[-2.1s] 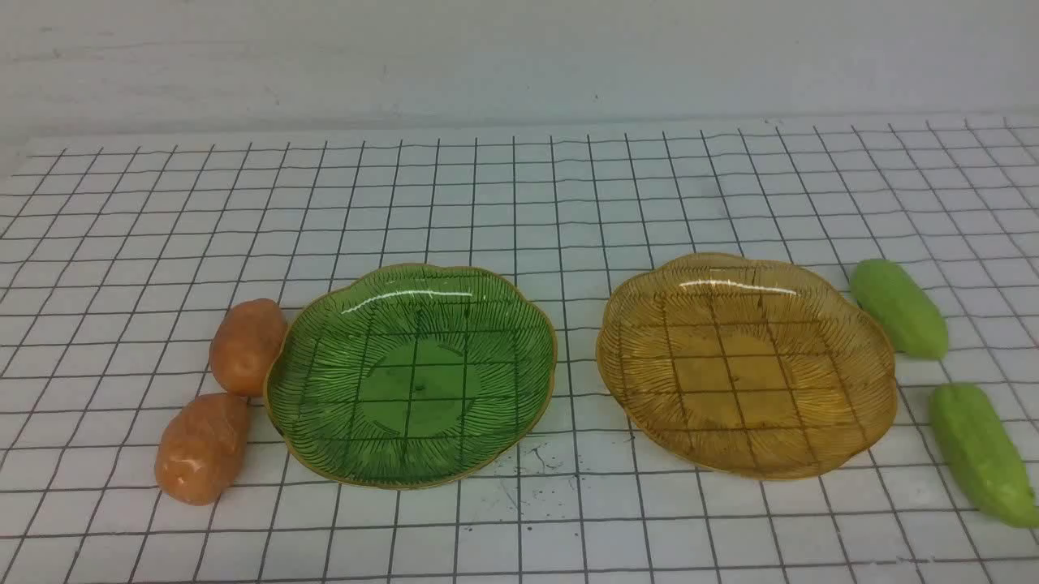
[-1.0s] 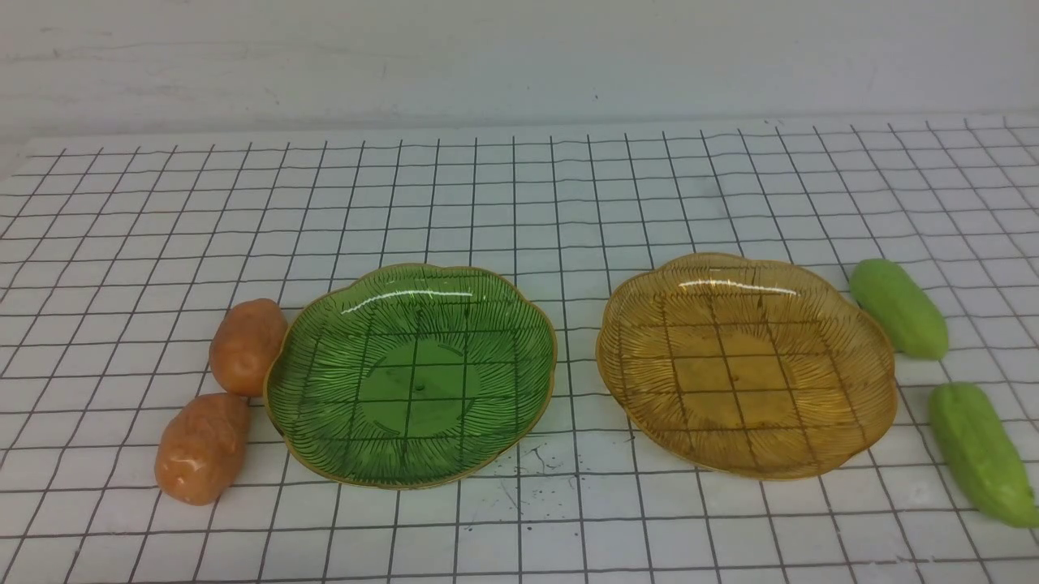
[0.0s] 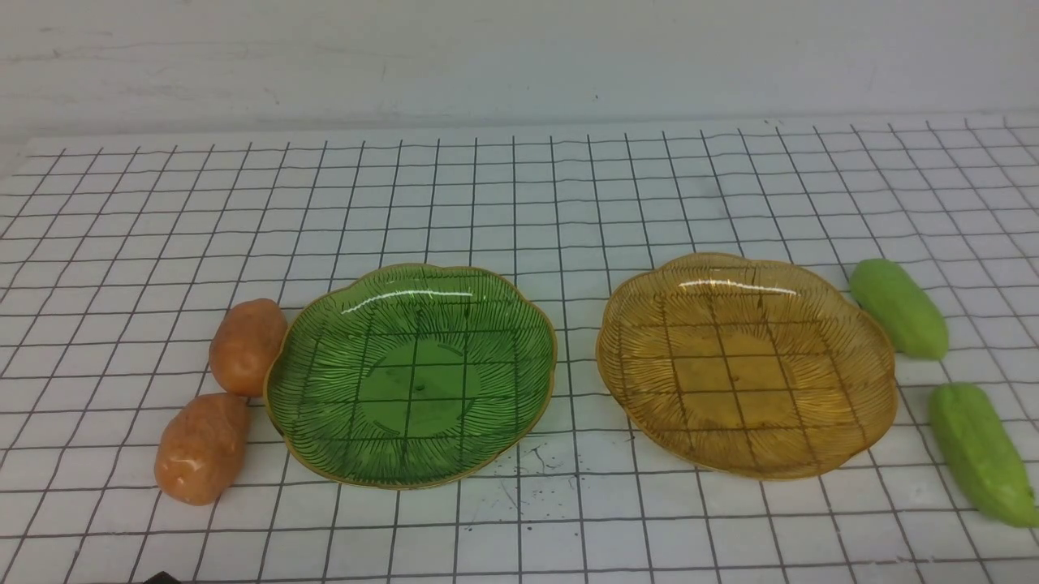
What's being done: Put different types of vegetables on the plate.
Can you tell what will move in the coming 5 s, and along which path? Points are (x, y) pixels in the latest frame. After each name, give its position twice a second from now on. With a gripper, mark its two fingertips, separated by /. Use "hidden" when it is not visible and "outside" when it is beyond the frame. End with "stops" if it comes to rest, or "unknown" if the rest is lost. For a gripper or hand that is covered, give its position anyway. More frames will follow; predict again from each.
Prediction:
green gourd: (982, 454) (982, 454) (982, 454) (982, 454) (982, 454) (974, 427) (960, 381) (946, 335) (865, 326) (764, 334) (697, 329)
robot's left gripper: outside (149, 535)/(149, 535) outside outside outside outside outside outside stops
robot's right gripper: outside outside outside outside (1034, 482)/outside (977, 472)/outside (989, 488)/(1037, 482) (1037, 423)/outside (821, 320)/(857, 323) (806, 298)/(886, 291) (873, 293)/(945, 284)

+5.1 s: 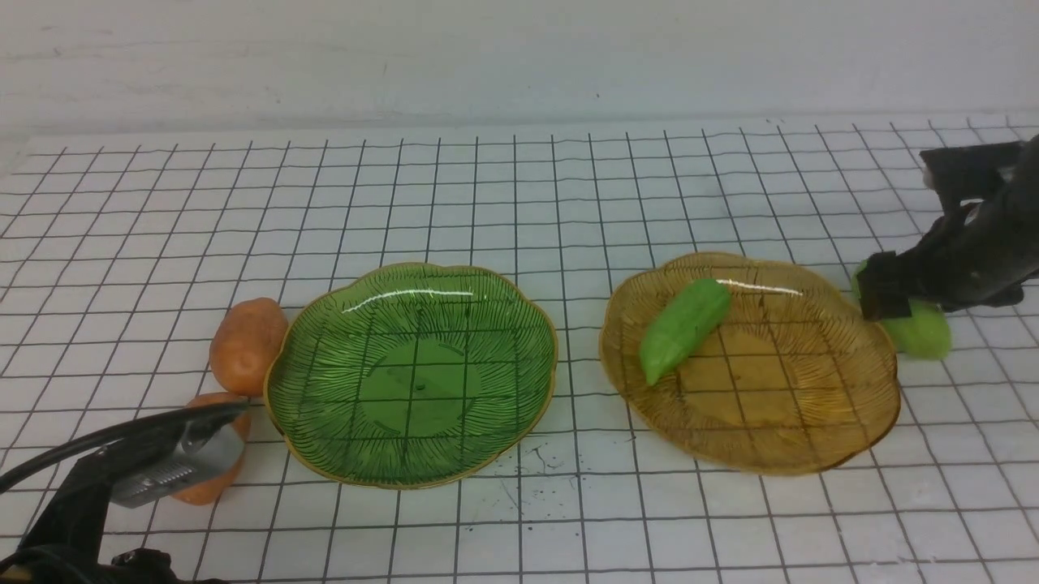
green gourd: (683, 328) (701, 289) (711, 298) (704, 293) (700, 290) (690, 290) (675, 290) stops
green gourd: (899, 308) (890, 297) (899, 294) (937, 298) (959, 298) (959, 291) (958, 286) (958, 286) (973, 292) (992, 300) (953, 262)
amber glass plate: (750, 363) (758, 337) (763, 341) (754, 339) (748, 337) (733, 338) (711, 339) stops
robot's right gripper: (874, 308)/(943, 300) (885, 316)/(925, 310) (893, 310)/(934, 304) (855, 313)/(914, 316) (873, 319)/(927, 320) (908, 333)/(909, 333) (883, 368)/(883, 368) (924, 238)/(942, 233) (913, 291)/(980, 259) (963, 292)/(993, 276) (960, 235)/(997, 226)

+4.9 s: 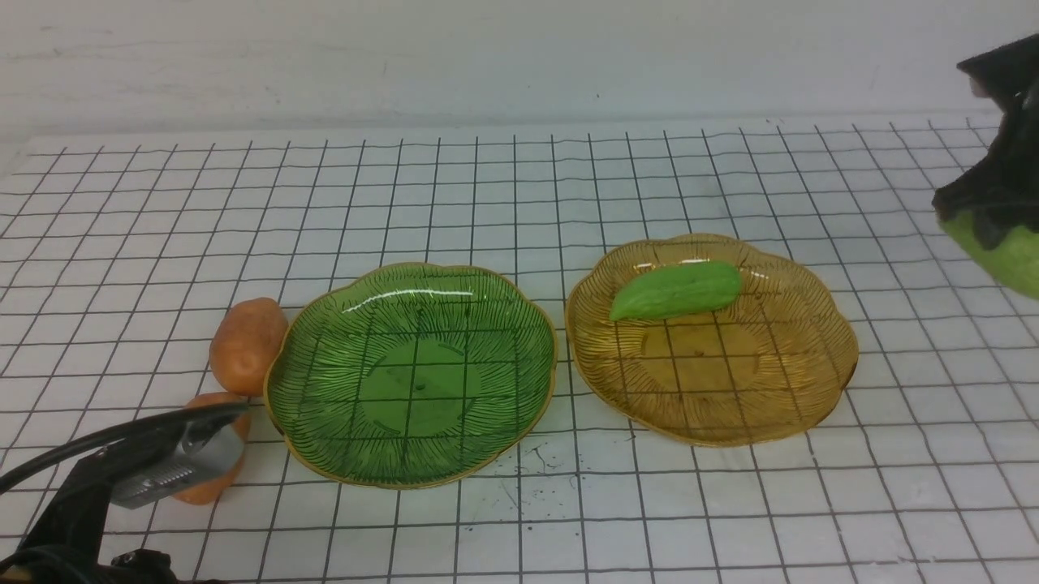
green gourd: (1005, 251) (774, 310) (678, 377) (662, 386) stops
brown potato: (203, 448) (203, 448) (203, 448) (203, 448) (203, 448) (194, 440) (158, 394) (432, 321) (482, 372) (480, 387) (476, 389)
robot's left gripper: outside outside outside/(286, 582) (52, 467)/(132, 452) (148, 434)/(226, 427) (160, 468)/(236, 465) (123, 407)/(198, 405) (400, 339)/(463, 339) (443, 350)/(521, 353) (280, 224)/(304, 226) (190, 310)/(200, 307)
robot's right gripper: (989, 239)/(1026, 225) (770, 292)/(801, 295) (706, 329)/(781, 324) (814, 288)/(817, 288) (922, 425)/(922, 425) stops

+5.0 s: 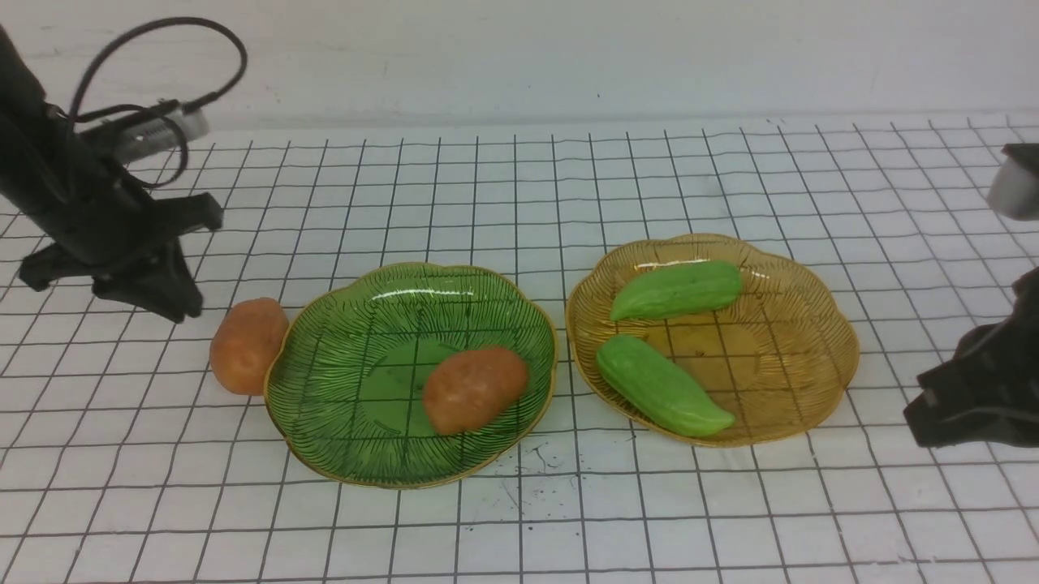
brown potato: (250, 347) (248, 346) (246, 346) (298, 343) (369, 340) (404, 359) stops
robot's left gripper: (185, 308)/(192, 306) (204, 309)/(268, 291) (223, 341)/(275, 326) (185, 230)/(240, 221) (386, 299)/(434, 300) (377, 320)/(445, 323) (365, 274)/(396, 276) (369, 235)/(369, 235) (353, 189)/(353, 189) (307, 99)/(307, 99) (231, 173)/(231, 173)
robot's right gripper: (921, 426)/(921, 426) (921, 426)/(921, 426) (921, 426)/(921, 426) (921, 426)/(921, 426) (919, 426)/(919, 426) (946, 409)/(946, 409) outside outside outside outside outside

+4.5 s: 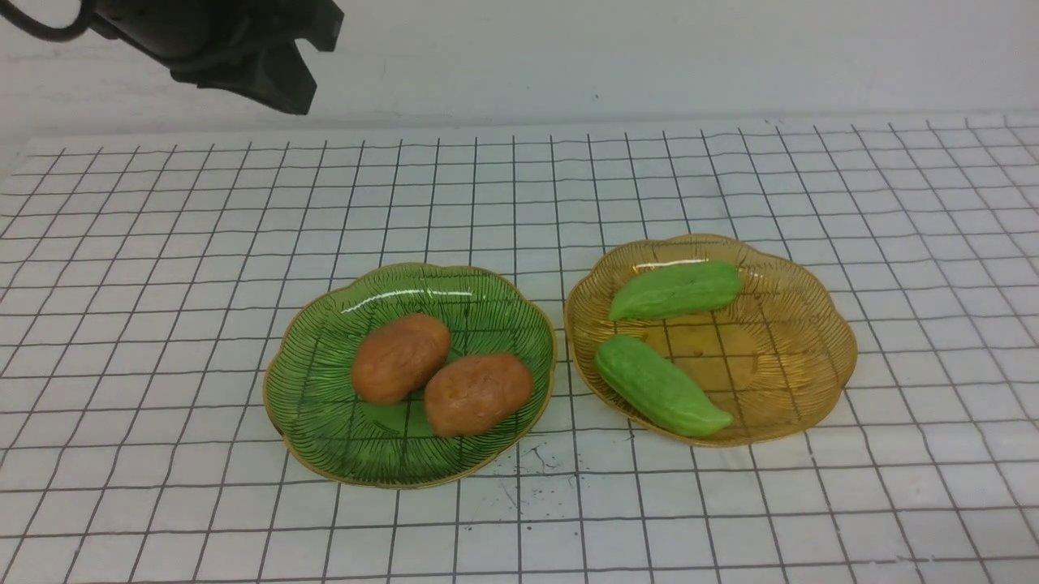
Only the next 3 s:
robot's left gripper: (305, 99)/(305, 99) (216, 181)/(216, 181) (105, 445)/(105, 445) (42, 550)/(42, 550) (49, 452)/(49, 452) (94, 555)/(94, 555) outside

